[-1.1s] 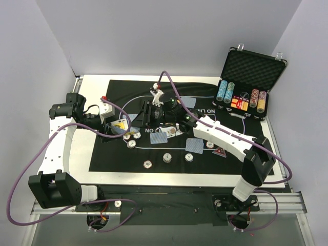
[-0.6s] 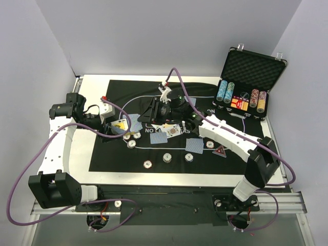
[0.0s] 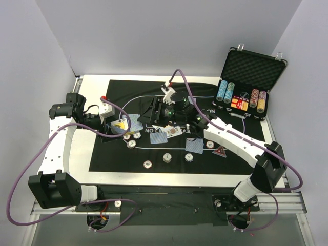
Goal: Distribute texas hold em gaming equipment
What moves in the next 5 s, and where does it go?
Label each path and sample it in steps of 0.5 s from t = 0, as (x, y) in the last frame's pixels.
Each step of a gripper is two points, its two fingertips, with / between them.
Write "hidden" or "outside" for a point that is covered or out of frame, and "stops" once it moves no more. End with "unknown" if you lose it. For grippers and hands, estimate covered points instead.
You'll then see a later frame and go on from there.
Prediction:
blue-backed playing card: (134, 124) (134, 123) (136, 121) (137, 121) (138, 120) (139, 119) (147, 115) (163, 122) (162, 136) (159, 140) (159, 140)
right gripper: (139, 121)/(140, 117) (135, 126)/(137, 121) (140, 122)/(141, 119) (142, 121)/(143, 119) (144, 119)/(145, 118) (146, 117)/(147, 115) (154, 110)/(155, 109) (169, 117)/(169, 116) (167, 131)/(167, 129) (167, 137)/(166, 134) (164, 130)/(163, 126)

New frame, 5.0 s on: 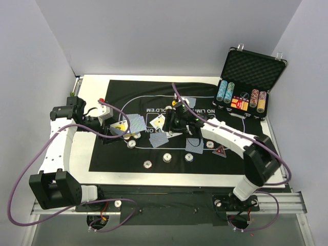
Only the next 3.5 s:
card deck in yellow and blue box: (124, 128) (124, 130) (125, 132) (125, 135) (119, 140) (117, 142) (115, 149) (115, 149)
left gripper: (122, 135)/(118, 122) (122, 137)/(119, 124) (122, 140)/(119, 126) (122, 143)/(119, 129) (117, 148)/(114, 134) (115, 150)/(112, 137) (111, 154)/(109, 143) (109, 139)/(110, 135)
right gripper: (166, 131)/(164, 126) (155, 131)/(152, 125) (146, 134)/(143, 125) (145, 136)/(141, 126) (166, 132)/(164, 124) (172, 127)/(170, 120) (178, 123)/(177, 115) (187, 121)/(186, 112)

